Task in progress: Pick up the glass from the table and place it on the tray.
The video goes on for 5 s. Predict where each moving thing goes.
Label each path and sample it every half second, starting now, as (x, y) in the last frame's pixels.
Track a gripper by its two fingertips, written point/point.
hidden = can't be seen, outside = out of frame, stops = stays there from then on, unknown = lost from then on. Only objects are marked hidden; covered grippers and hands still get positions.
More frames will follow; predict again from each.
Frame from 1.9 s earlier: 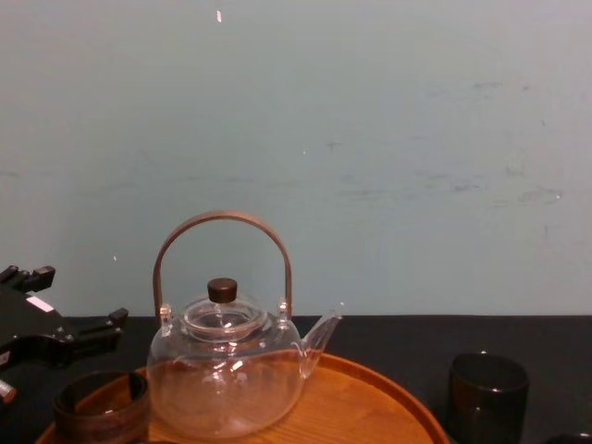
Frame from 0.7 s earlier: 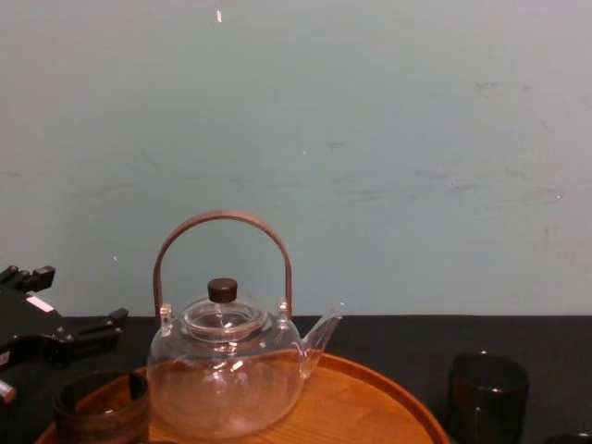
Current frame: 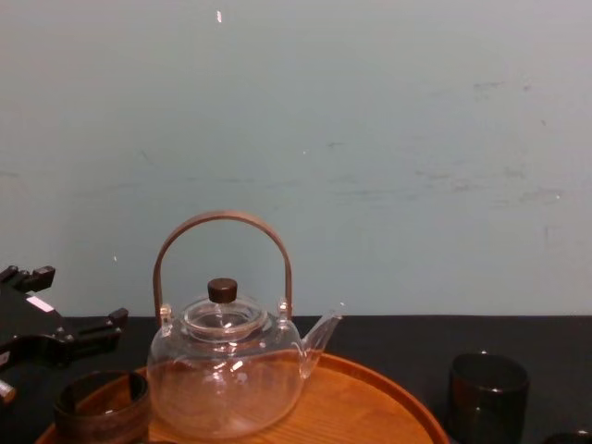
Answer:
smoky glass cup: (571, 439) (560, 424) (501, 391) (416, 378) (356, 407) (338, 431) (335, 438) stops
right gripper: outside (552, 437)/(579, 406) (474, 404)/(512, 346) (380, 390)/(422, 329) (319, 427)/(361, 364) (305, 442)/(342, 409) (303, 442)/(340, 434) (302, 442)/(342, 437) (301, 442)/(344, 438) (306, 442)/(352, 435) (356, 442)/(400, 420)

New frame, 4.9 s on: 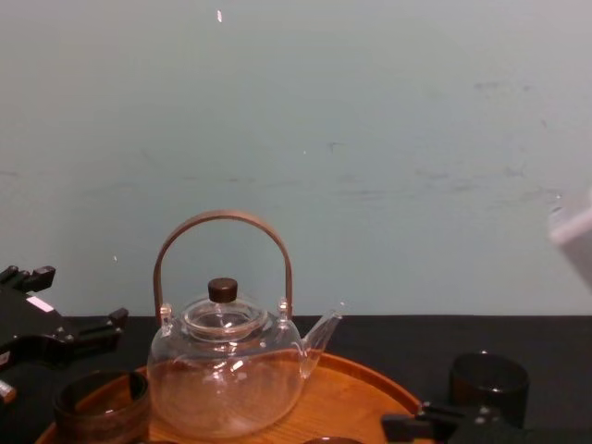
right gripper: (339, 442)/(385, 427) (422, 442)/(459, 389) (485, 425)/(528, 366) (508, 405)/(561, 359) (492, 405)/(547, 362) (476, 404)/(532, 366) (461, 405)/(517, 369) (453, 406)/(508, 370) (447, 406)/(500, 371) (447, 401)/(500, 370) (450, 397)/(502, 365)

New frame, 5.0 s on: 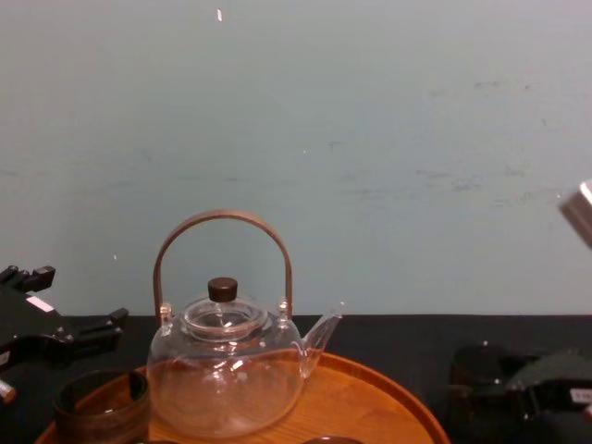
smoky glass cup: (487, 392) (479, 327) (443, 304) (391, 324) (373, 361) (375, 382) (374, 398) (374, 407) (372, 411) stops
right gripper: (450, 397)/(502, 365) (443, 330)/(495, 300) (407, 311)/(457, 275) (355, 335)/(402, 292) (338, 372)/(383, 327) (341, 393)/(385, 348) (341, 410)/(384, 364) (341, 417)/(385, 371) (341, 419)/(386, 370) (340, 420)/(387, 370) (366, 408)/(410, 357)

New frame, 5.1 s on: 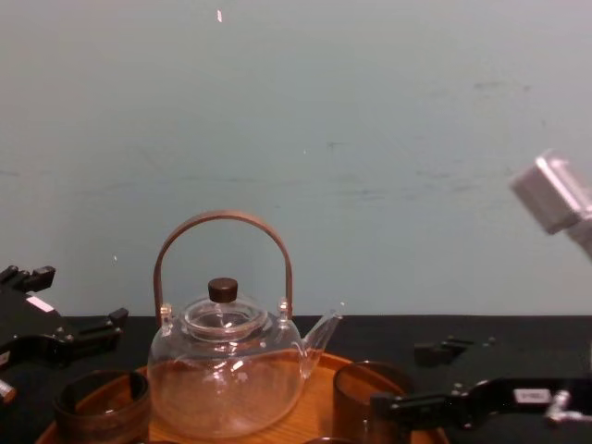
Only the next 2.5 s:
right gripper: (373, 405)/(416, 354) (437, 393)/(481, 344) (502, 340)/(551, 300) (505, 333)/(561, 299) (508, 326)/(572, 298) (512, 319)/(582, 298)

